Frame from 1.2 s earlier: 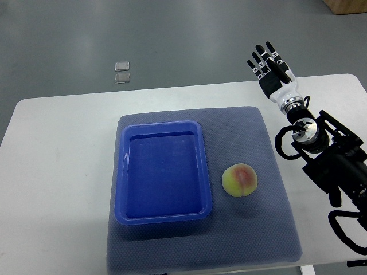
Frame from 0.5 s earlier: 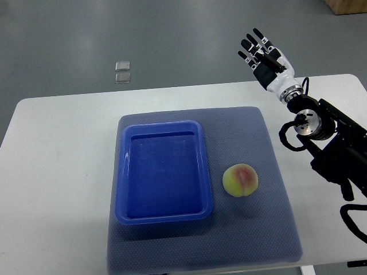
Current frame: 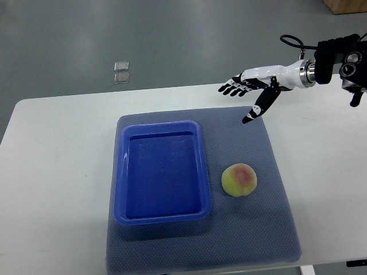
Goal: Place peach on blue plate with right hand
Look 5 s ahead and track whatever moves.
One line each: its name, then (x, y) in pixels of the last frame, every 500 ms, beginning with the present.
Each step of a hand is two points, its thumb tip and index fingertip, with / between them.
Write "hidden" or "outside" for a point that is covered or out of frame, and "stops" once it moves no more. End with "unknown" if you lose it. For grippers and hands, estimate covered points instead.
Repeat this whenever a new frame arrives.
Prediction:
yellow-red peach: (240, 180) (240, 180) (240, 180) (239, 180) (248, 150) (229, 126) (185, 119) (156, 144) (163, 164) stops
black and white robot hand: (244, 121)/(220, 91) (270, 171)/(231, 144) (258, 188)/(225, 159) (247, 196)/(222, 169) (254, 167)/(230, 143) (236, 143)/(210, 120) (193, 136)/(167, 114) (163, 158)/(140, 135) (169, 176)/(147, 153) (165, 152)/(141, 121) (175, 89)/(157, 50)

